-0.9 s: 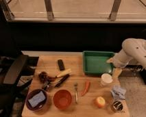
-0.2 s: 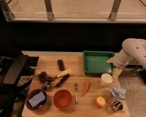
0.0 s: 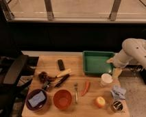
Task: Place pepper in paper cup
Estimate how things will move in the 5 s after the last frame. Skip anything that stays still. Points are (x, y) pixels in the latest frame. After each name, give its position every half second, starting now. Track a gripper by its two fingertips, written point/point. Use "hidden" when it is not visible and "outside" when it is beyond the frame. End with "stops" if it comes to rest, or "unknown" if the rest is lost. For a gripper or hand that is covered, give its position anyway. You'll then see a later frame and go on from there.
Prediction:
robot's right gripper: (112, 79)/(107, 64) (112, 79)/(107, 64) (112, 79)/(107, 64) (110, 75)/(105, 62) (103, 77)/(93, 65) (99, 83)/(85, 73) (98, 84)/(84, 74) (93, 87)/(79, 78) (91, 90)/(78, 81) (92, 91)/(79, 83) (89, 90)/(82, 85)

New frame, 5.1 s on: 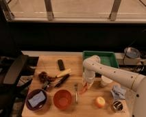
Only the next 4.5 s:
red chili pepper: (85, 88) (84, 88) (89, 79) (99, 76) (108, 76) (108, 77) (107, 77) (106, 78) (106, 77) (106, 76)
robot's right gripper: (88, 90)/(83, 86) (86, 86)/(86, 86) (91, 79)/(91, 78) (102, 76)/(102, 75) (112, 76)/(111, 75) (113, 77)/(112, 76) (112, 78)/(111, 76) (114, 82)/(107, 73) (116, 84)/(106, 72) (115, 84)/(105, 71)

